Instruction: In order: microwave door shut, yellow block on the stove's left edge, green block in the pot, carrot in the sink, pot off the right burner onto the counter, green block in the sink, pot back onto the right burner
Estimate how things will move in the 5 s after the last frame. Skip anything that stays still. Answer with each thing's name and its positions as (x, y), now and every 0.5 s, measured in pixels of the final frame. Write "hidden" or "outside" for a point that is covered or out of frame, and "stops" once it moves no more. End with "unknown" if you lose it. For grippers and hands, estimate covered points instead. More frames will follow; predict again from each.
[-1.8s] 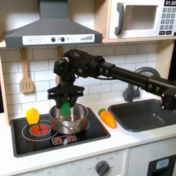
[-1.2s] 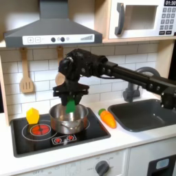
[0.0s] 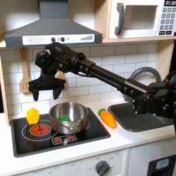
gripper: (45, 95) (45, 95) (52, 100) (58, 102) (65, 104) (68, 107) (67, 110) (67, 111) (62, 113) (57, 116) (55, 115)

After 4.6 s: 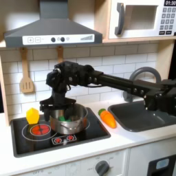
gripper: (56, 116) (55, 113) (55, 100) (60, 95) (67, 97) (72, 94) (82, 97) (92, 98) (100, 102) (105, 105) (108, 107)

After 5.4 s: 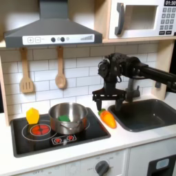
toy carrot: (108, 118) (108, 118) (108, 118) (108, 118) (108, 118) (108, 118) (108, 118) (108, 119) (109, 119) (115, 113) (125, 107)
gripper: (108, 107) (108, 107) (114, 107) (117, 110) (114, 112) (111, 113) (107, 114) (107, 119) (108, 122) (113, 115) (125, 109)

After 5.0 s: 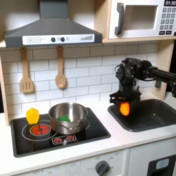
toy carrot: (125, 107) (133, 108) (134, 121) (134, 126) stops
gripper: (125, 109) (133, 108) (135, 109) (134, 109) (127, 103) (122, 100) (117, 99) (112, 101) (101, 105) (89, 106) (82, 105)

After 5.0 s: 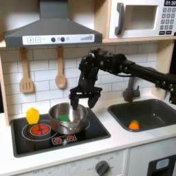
green block: (64, 119) (64, 119) (64, 119) (64, 119) (65, 119) (65, 119) (65, 119) (68, 119) (72, 118) (78, 117) (85, 116)
steel pot: (68, 119) (68, 119) (68, 119) (69, 119) (69, 119) (69, 119) (69, 119) (71, 118) (75, 118) (81, 117) (88, 116)
gripper: (82, 105) (80, 106) (77, 106) (75, 109) (74, 111) (74, 112) (75, 112) (78, 112) (83, 111) (89, 111) (97, 111)

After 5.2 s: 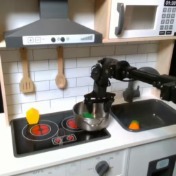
green block: (88, 115) (93, 114) (99, 113) (99, 113) (100, 113) (103, 114) (101, 115) stops
steel pot: (92, 116) (96, 115) (103, 114) (103, 114) (103, 114) (104, 114) (104, 116) stops
gripper: (99, 111) (104, 110) (111, 109) (112, 109) (112, 109) (115, 108) (112, 105) (109, 103) (107, 109) (108, 113) (106, 112)

